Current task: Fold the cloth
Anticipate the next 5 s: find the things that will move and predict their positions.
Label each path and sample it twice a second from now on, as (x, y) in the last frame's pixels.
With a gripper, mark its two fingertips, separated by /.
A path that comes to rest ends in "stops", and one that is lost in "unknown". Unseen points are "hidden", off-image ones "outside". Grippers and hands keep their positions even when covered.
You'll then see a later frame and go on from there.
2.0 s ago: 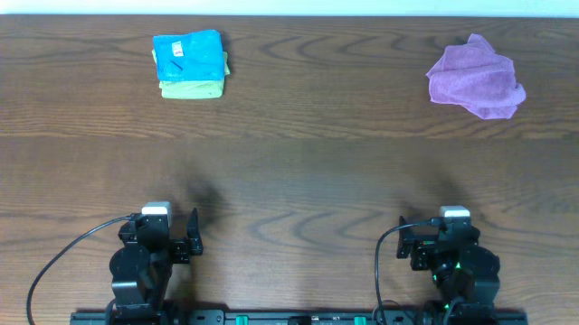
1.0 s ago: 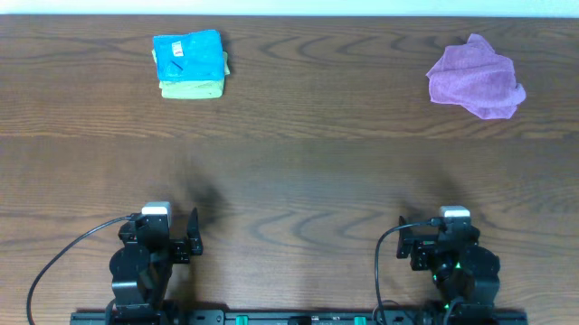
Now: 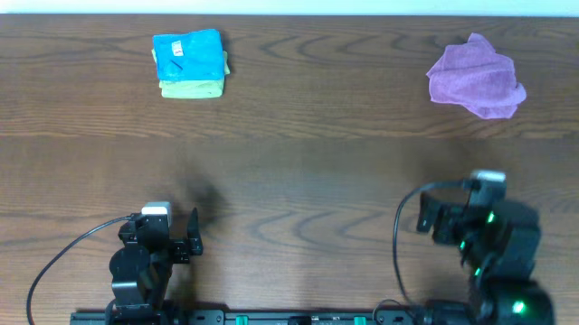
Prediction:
purple cloth with white tag: (474, 78) (474, 78) (474, 78) (474, 78) (474, 78) (474, 78) (472, 73) (470, 76) (428, 135) (387, 194) (350, 229)
robot's right gripper: (424, 191)/(474, 196) (447, 110)/(501, 120) (474, 65)/(522, 79) (470, 53)/(513, 67) (462, 58)/(497, 76) (463, 68)/(477, 76) (473, 61)/(473, 61) (474, 50)/(474, 50) (417, 96)/(417, 96) (388, 170)/(388, 170) (359, 218)/(359, 218)

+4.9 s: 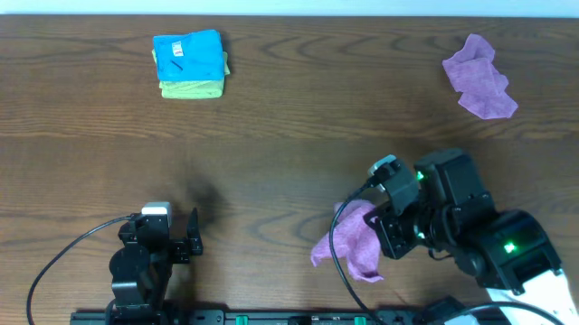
purple cloth with white tag: (354, 241) (337, 183) (346, 111) (346, 110) (346, 111) (349, 112) (365, 121) (392, 144) (405, 157) stops
robot's left gripper: (153, 207)/(198, 209) (153, 206)/(198, 209) (153, 206)/(198, 209) (151, 203)/(197, 205) (151, 201)/(194, 198) (165, 200)/(202, 195) (193, 180)/(224, 170) (233, 171)/(259, 162) (239, 161)/(265, 157) stops
robot's right gripper: (364, 219)/(364, 219) (348, 143)/(350, 142) (358, 118)/(402, 109) (376, 129)/(410, 140) (368, 137)/(384, 144) (378, 140)/(378, 140) (407, 130)/(407, 130) (451, 165)/(465, 172) (433, 142)/(464, 149) (372, 142)/(398, 141) (372, 129)/(395, 127)

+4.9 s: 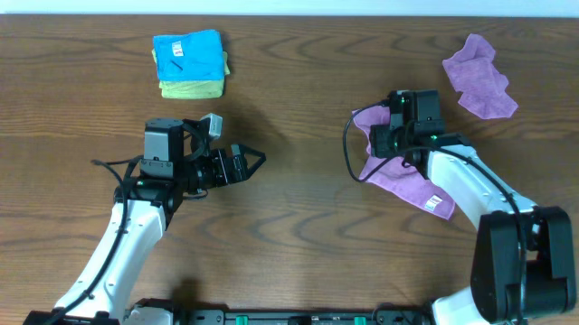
purple cloth with white tag: (405, 158) (403, 156) (401, 153) (408, 150) (421, 152) (425, 153) (425, 153) (425, 153) (425, 153) (425, 153) (419, 155)
robot's right gripper: (371, 134)/(394, 132) (377, 132)/(386, 131) (406, 95)/(406, 95) (464, 113)/(464, 113) (493, 122)/(534, 128) (413, 121)/(449, 122) (370, 150)/(400, 151) (357, 163)/(374, 163) (361, 167)/(381, 167) (364, 168)/(380, 168) (369, 167)/(369, 167)

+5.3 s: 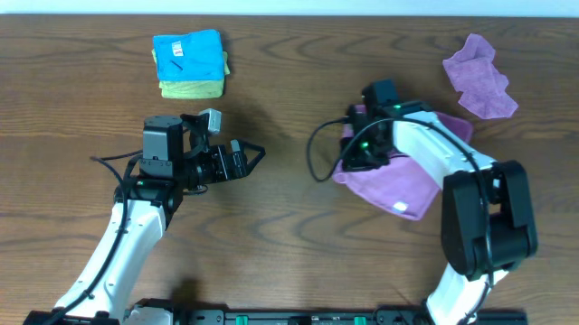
purple cloth with white tag: (401, 158) (359, 164) (347, 166) stops
robot's left gripper: (239, 154)/(265, 151) (238, 154)/(264, 151) (237, 160)/(264, 154) (234, 161)/(267, 156) (247, 176)/(271, 159) (253, 202)/(263, 172) (268, 191)/(274, 159) (277, 186)/(280, 154) (282, 188)/(284, 155) (284, 189)/(286, 155) (286, 190)/(289, 158)
robot's right gripper: (342, 166)/(342, 166) (299, 179)/(309, 176) (328, 171)/(344, 167) (351, 198)/(366, 197) (361, 222)/(377, 222) (363, 222)/(378, 223) (364, 222)/(380, 222) stops

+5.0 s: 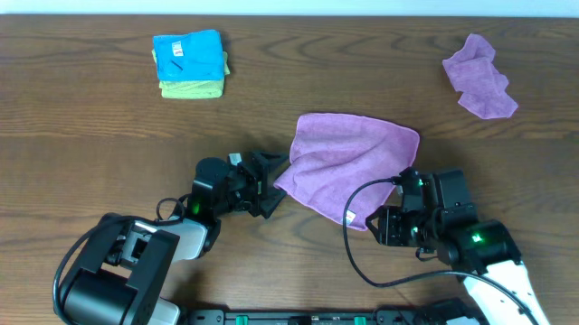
robot's left gripper: (286, 190)/(289, 159) (282, 193)/(287, 162) (283, 186)/(286, 156) (283, 185)/(286, 155) (284, 187)/(288, 157) (279, 188)/(284, 162) (279, 188)/(285, 163) (278, 187)/(285, 165) (283, 181)/(291, 161) (300, 154)/(300, 153) (301, 164)/(302, 164)
robot's right gripper: (367, 221)/(382, 222) (367, 221)/(382, 222) (368, 221)/(382, 222) (368, 221)/(382, 222) (369, 221)/(383, 222) (368, 219)/(382, 220) (368, 217)/(382, 217) (368, 216)/(382, 217) (368, 214)/(381, 215) (370, 217)/(384, 218) (352, 231)/(366, 238)

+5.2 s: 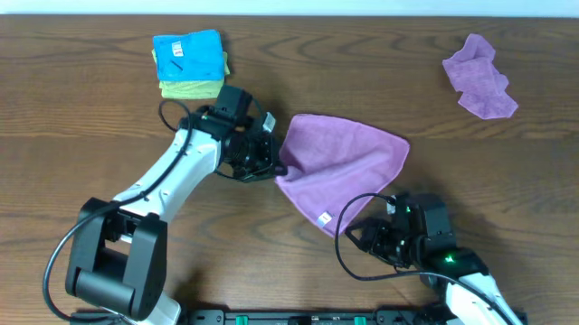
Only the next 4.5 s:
purple cloth with white tag: (339, 167) (319, 172) (319, 172) (319, 172) (319, 172) (319, 173) (319, 173) (322, 175) (324, 177) (327, 178)
robot's left gripper: (287, 171)/(288, 170) (250, 176)/(275, 177) (236, 173)/(270, 176) (241, 173)/(275, 175) (235, 168)/(269, 165) (220, 163)/(252, 155) (226, 168)/(255, 161) (237, 186)/(263, 177) (248, 201)/(269, 189) (266, 204)/(283, 195)
robot's right gripper: (346, 230)/(359, 238) (341, 227)/(354, 238) (331, 234)/(341, 245) (324, 228)/(334, 240) (310, 217)/(319, 229) (307, 226)/(312, 231) (314, 232)/(314, 232) (335, 233)/(335, 233) stops

